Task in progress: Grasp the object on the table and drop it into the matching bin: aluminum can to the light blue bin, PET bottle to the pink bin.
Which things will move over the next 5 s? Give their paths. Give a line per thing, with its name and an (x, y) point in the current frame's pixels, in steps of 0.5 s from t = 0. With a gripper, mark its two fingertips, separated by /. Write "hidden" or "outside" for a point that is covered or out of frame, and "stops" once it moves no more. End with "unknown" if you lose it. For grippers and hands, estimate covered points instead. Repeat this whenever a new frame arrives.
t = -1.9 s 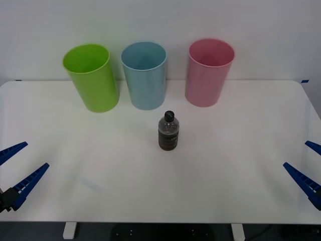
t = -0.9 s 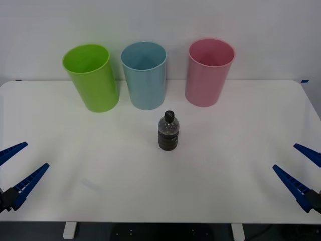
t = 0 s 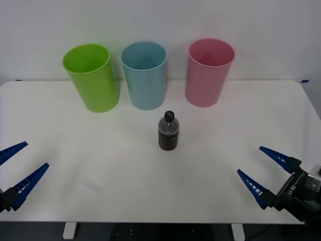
PET bottle with black cap: (169, 132) (169, 132) (169, 132) (169, 132) (169, 132) (169, 132) (169, 132) (169, 132) (169, 132) (169, 131) (174, 128)
robot's right gripper: (242, 170)/(262, 149) (224, 167)/(245, 148) (208, 157)/(231, 140) (197, 151)/(220, 134) (187, 149)/(209, 132) (178, 145)/(199, 128) (166, 143)/(186, 126) (156, 141)/(176, 123) (153, 139)/(174, 121) (160, 134)/(169, 125) (165, 129)/(169, 126)

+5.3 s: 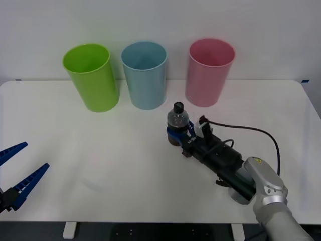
PET bottle with black cap: (178, 125) (192, 112) (202, 96) (215, 73) (227, 46) (234, 23) (231, 15) (226, 21) (221, 42) (216, 61) (210, 72)
robot's right gripper: (170, 125)/(174, 122) (184, 112)/(188, 110) (194, 97)/(198, 95) (205, 73)/(209, 72) (215, 46)/(219, 45) (225, 20)/(229, 19) (220, 15)/(225, 14) (219, 14)/(224, 13) (219, 15)/(224, 14) (210, 16)/(236, 11) (206, 15)/(233, 10)

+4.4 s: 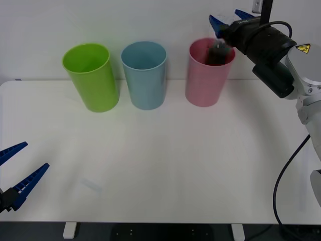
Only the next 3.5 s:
PET bottle with black cap: (217, 59) (211, 70) (206, 80) (203, 81) stops
robot's right gripper: (212, 15)/(234, 11) (207, 14)/(234, 9) (201, 23)/(228, 16) (197, 49)/(223, 37) (203, 75)/(226, 58) (217, 99)/(238, 77) (229, 123)/(247, 99) (238, 144)/(257, 121)

